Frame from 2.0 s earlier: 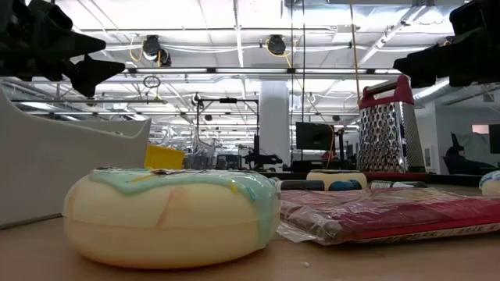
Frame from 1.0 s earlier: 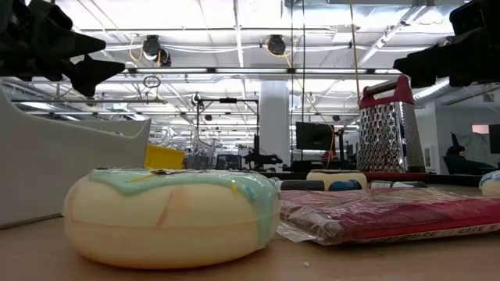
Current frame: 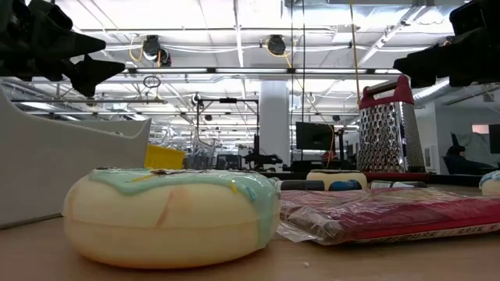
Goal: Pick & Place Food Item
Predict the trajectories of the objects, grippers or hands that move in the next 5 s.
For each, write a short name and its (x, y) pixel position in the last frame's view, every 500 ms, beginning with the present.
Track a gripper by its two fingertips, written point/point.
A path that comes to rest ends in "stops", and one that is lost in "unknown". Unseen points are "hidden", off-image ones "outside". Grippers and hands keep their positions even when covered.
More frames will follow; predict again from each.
robot's right gripper: (410, 72)/(398, 76) (410, 73)/(398, 76) (410, 72)/(398, 75) (406, 49)/(395, 64) outside/(400, 2) outside/(375, 27) outside/(498, 150) outside outside outside (481, 178)/(481, 178)

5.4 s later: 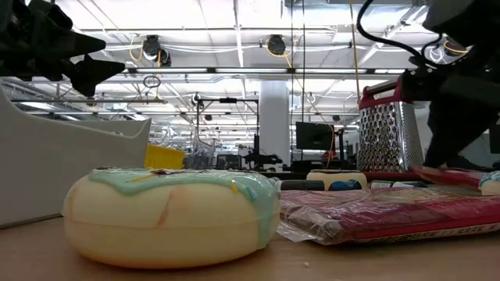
red popcorn packet: (458, 179) (448, 174) (402, 133) (365, 85) (331, 59) (305, 64) (292, 70) (291, 76) (291, 81) (291, 83) (291, 85)
blue-iced toy donut: (497, 184) (497, 184) (484, 173) (485, 179) stops
blue-capped marker: (345, 186) (345, 186) (345, 186) (327, 186) (316, 186) stops
white marker with black cap: (398, 186) (398, 186) (396, 186) (367, 186) (350, 187) stops
robot's left gripper: (125, 68)/(106, 46) (125, 68)/(106, 46) (125, 68)/(106, 46) (125, 68)/(106, 46) (127, 56)/(109, 31) (126, 47)/(108, 20) (132, 54)/(118, 20) (177, 33)/outside (256, 35)/(274, 30) (270, 38)/(293, 28) (272, 43)/(290, 34)
robot's right gripper: (424, 163)/(424, 163) (406, 155)/(406, 155) (349, 87)/(349, 87) (329, 21)/(329, 21) outside (315, 12)/(315, 12) (298, 17)/(298, 17) (295, 27)/(295, 27) (298, 39)/(298, 39) stops

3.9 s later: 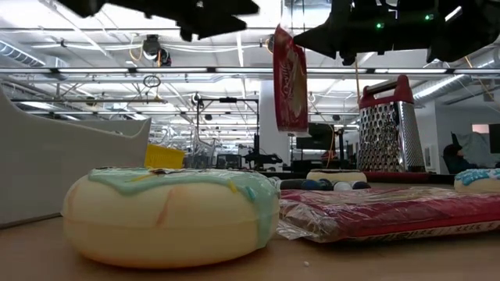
red popcorn packet: (291, 80) (291, 83) (291, 85) (278, 81) (215, 56) (152, 30) (95, 12) (63, 28) (38, 42) (42, 48) (46, 54)
robot's left gripper: (249, 30)/(263, 18) (271, 31)/(294, 21) (270, 44)/(291, 33) (281, 39)/(284, 37) (259, 10)/(259, 10) outside outside outside outside outside outside
robot's right gripper: (298, 39)/(298, 39) (298, 39)/(298, 39) (298, 40)/(298, 40) (298, 40)/(298, 40) (296, 37)/(297, 39) (303, 27)/(306, 37) stops

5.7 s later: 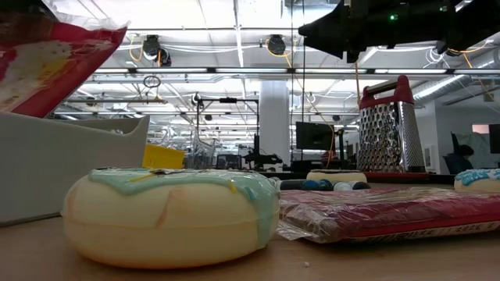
chocolate-iced toy donut: (337, 180) (337, 180) (337, 180) (337, 180) (337, 180) (336, 181) (334, 180) (320, 149) (292, 90) (287, 78) (289, 79)
robot's left gripper: (57, 21)/outside (78, 65)/(70, 48) (137, 44)/(135, 24) (206, 28)/(207, 13) (175, 39)/(175, 25) (165, 48)/(164, 35) (165, 51)/(165, 37) (169, 62)/(170, 48) (191, 57)/(193, 36) (262, 66)/(275, 34) (274, 77)/(290, 51)
robot's right gripper: (303, 31)/(306, 40) (303, 31)/(306, 40) (303, 35)/(306, 44) (332, 118)/(333, 119) (342, 143)/(341, 144) (340, 178)/(341, 176) (331, 174)/(333, 175) (315, 135)/(316, 137) (290, 77)/(291, 79) (291, 77)/(292, 78) (293, 75)/(293, 75)

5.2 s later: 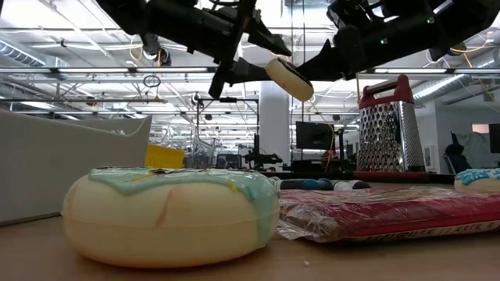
chocolate-iced toy donut: (290, 79) (289, 83) (241, 75) (189, 80) (149, 111) (139, 126) (136, 138) hidden hidden hidden hidden
robot's left gripper: (279, 77)/(289, 55) (280, 72)/(285, 63) (237, 61)/(238, 60) (181, 68)/(182, 67) (143, 102)/(144, 101) (140, 112)/(141, 109) (138, 118)/(141, 113) (139, 140)/(142, 137) (137, 152)/(146, 144) (139, 145)/(151, 132) (147, 125)/(156, 111)

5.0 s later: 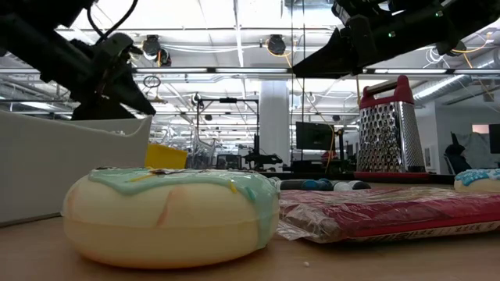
blue-iced toy donut: (486, 183) (486, 183) (486, 183) (486, 183) (486, 183) (445, 148) (384, 102) (304, 45) (291, 9) (284, 2) (284, 1)
robot's left gripper: (147, 125)/(156, 111) (158, 82)/(164, 63) (166, 58)/(170, 41) (162, 61)/(169, 46) (162, 61)/(169, 46) (163, 61)/(169, 47) (163, 61)/(169, 45) (192, 36)/(190, 13) outside outside outside
robot's right gripper: (298, 69)/(299, 73) (305, 65)/(301, 75) (415, 97)/(388, 112) (495, 159)/(451, 164) outside/(464, 192) (465, 169)/(446, 172) (356, 98)/(354, 99) (302, 48)/(302, 49) (287, 11)/(286, 13) outside outside

